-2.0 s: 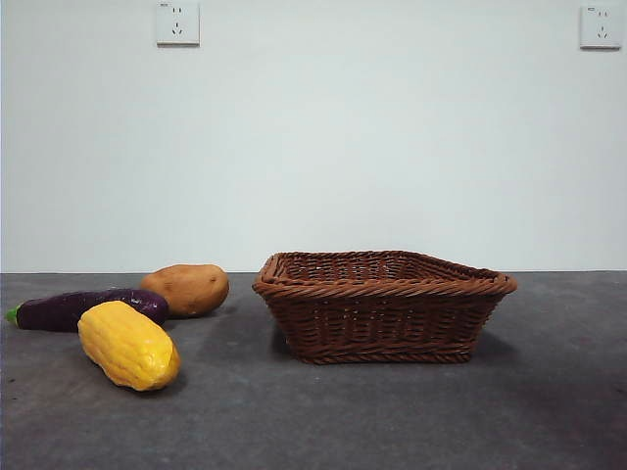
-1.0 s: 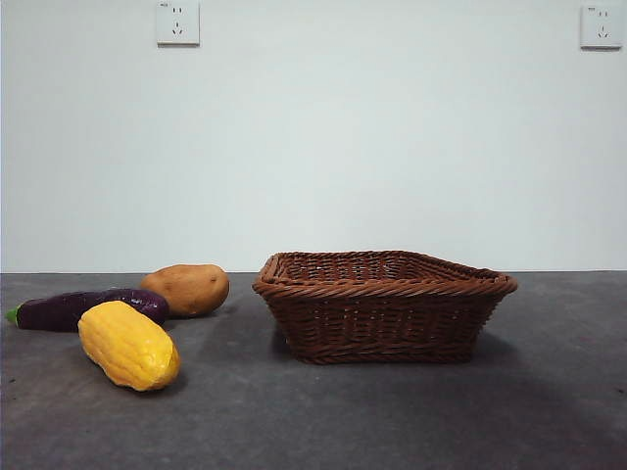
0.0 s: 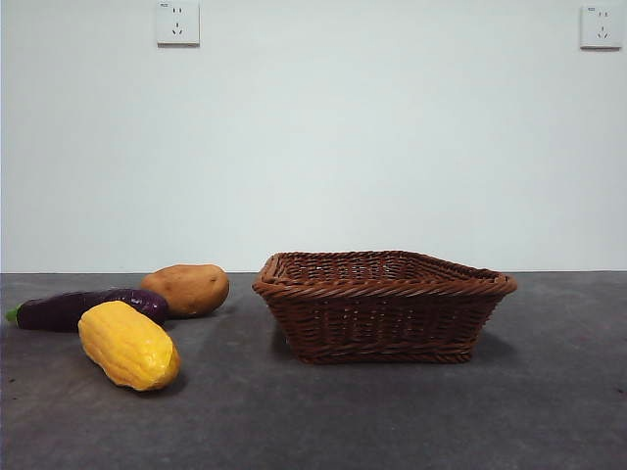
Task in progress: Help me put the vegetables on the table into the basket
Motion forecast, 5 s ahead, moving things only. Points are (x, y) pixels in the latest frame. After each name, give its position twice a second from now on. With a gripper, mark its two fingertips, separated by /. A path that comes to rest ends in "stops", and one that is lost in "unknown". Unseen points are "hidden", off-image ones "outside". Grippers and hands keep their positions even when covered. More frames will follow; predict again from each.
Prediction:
brown wicker basket: (384, 305) (384, 305) (384, 305) (384, 305) (384, 305) (392, 272) (430, 133) (471, 16) (474, 20) (478, 23) (492, 38)
yellow corn cob: (128, 346) (128, 346) (128, 346) (128, 346) (128, 346) (128, 346) (128, 346) (128, 346) (128, 346) (119, 349) (133, 267)
left gripper: outside outside outside outside outside outside (18, 220)/(123, 169) (58, 309)/(178, 275) (45, 350)/(173, 324) (67, 356)/(155, 342) (110, 258)/(171, 256)
right gripper: outside outside outside (430, 139)/(503, 172) (418, 268)/(471, 279) (433, 247)/(446, 244) (440, 146)/(453, 141) outside outside outside outside

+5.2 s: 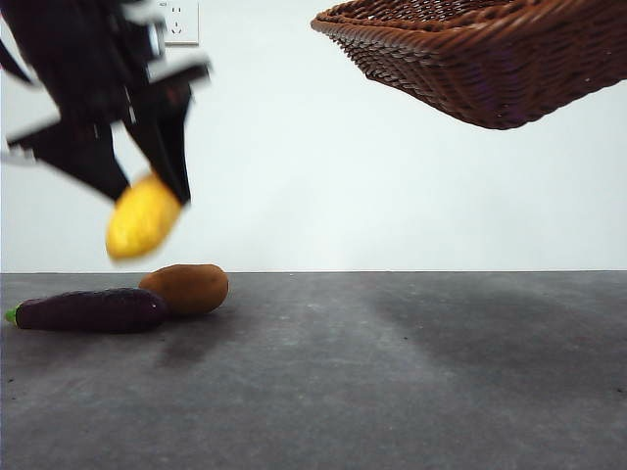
brown wicker basket: (500, 47) (467, 191) (434, 245) (427, 249) (430, 213) (431, 99) (431, 32) (445, 61) (460, 141) (458, 235) (455, 235)
yellow corn cob: (144, 216) (163, 29) (312, 119) (393, 214) (395, 192) hidden hidden hidden (433, 123) (422, 213) (429, 215)
brown potato: (184, 291) (184, 291) (184, 291) (184, 291) (184, 291) (184, 291) (184, 291) (176, 225) (228, 129) (339, 95) (353, 183)
left gripper: (127, 201)/(186, 204) outside (353, 193)/(426, 169) (357, 217)/(457, 157) (189, 104)/(252, 81) (180, 188)/(212, 190) (195, 275)/(212, 287) (188, 227)/(205, 239) (239, 133)/(263, 142) (344, 100)/(380, 107) (329, 170)/(375, 180)
right gripper: outside (504, 138)/(522, 130) (469, 190)/(488, 182) (465, 188)/(484, 180) (463, 156)/(482, 150) outside outside outside (488, 90)/(505, 86) (483, 181)/(502, 175) (478, 180)/(497, 174)

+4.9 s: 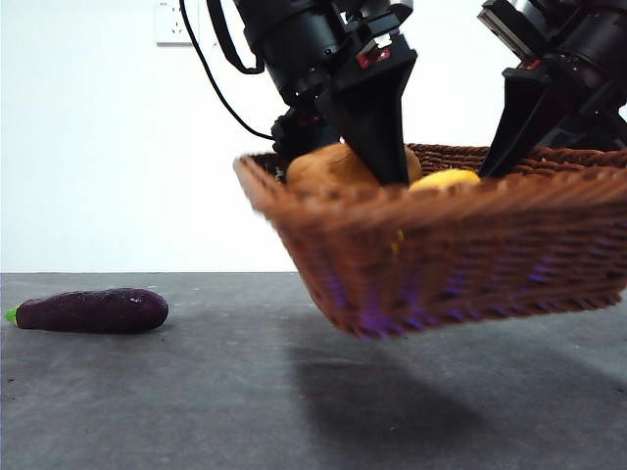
brown wicker basket: (456, 235) (453, 235) (441, 214) (433, 211) (431, 208) (440, 252) (371, 283) (372, 288) (439, 241) (525, 201) (537, 313)
yellow corn cob: (429, 215) (429, 214) (425, 196) (419, 193) (417, 191) (423, 229) (351, 250) (354, 262) (437, 220) (541, 186) (564, 304)
brown potato: (354, 184) (349, 179) (340, 155) (336, 148) (334, 146) (340, 190) (258, 204) (260, 216) (355, 186) (475, 170) (501, 281)
purple eggplant: (89, 311) (89, 311) (89, 311) (89, 311) (85, 314) (94, 123) (255, 118) (274, 202) hidden hidden (544, 286)
left gripper: (353, 186)/(400, 199) (157, 51)/(200, 47) (116, 236)/(145, 232) (110, 297)/(132, 300) (99, 308)/(112, 316) (101, 117)/(117, 119) (261, 119)/(278, 122) (276, 191)/(291, 197) outside outside outside
right gripper: (478, 180)/(498, 174) (476, 177)/(496, 172) (468, 160)/(487, 156) (462, 157)/(481, 154) (459, 156)/(478, 153) (468, 190)/(487, 185) (405, 202)/(426, 197) (400, 211)/(421, 204) (478, 179)/(495, 174) (577, 158)/(590, 155) (595, 283)/(613, 283)

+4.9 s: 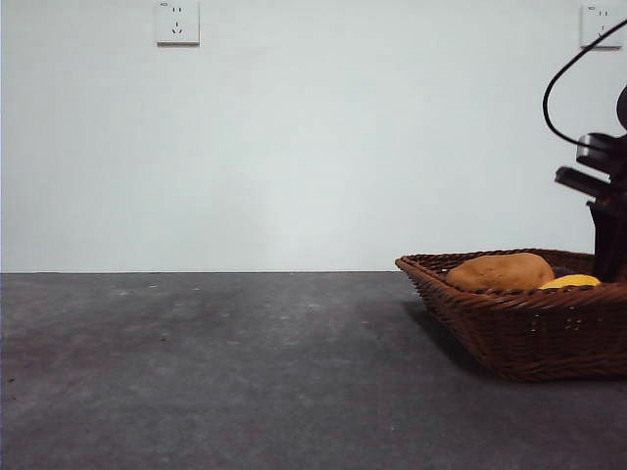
right gripper: (598, 284)/(611, 282) (574, 280)/(625, 289) outside outside outside outside outside (615, 29)/(625, 49) (615, 29)/(625, 49) outside outside

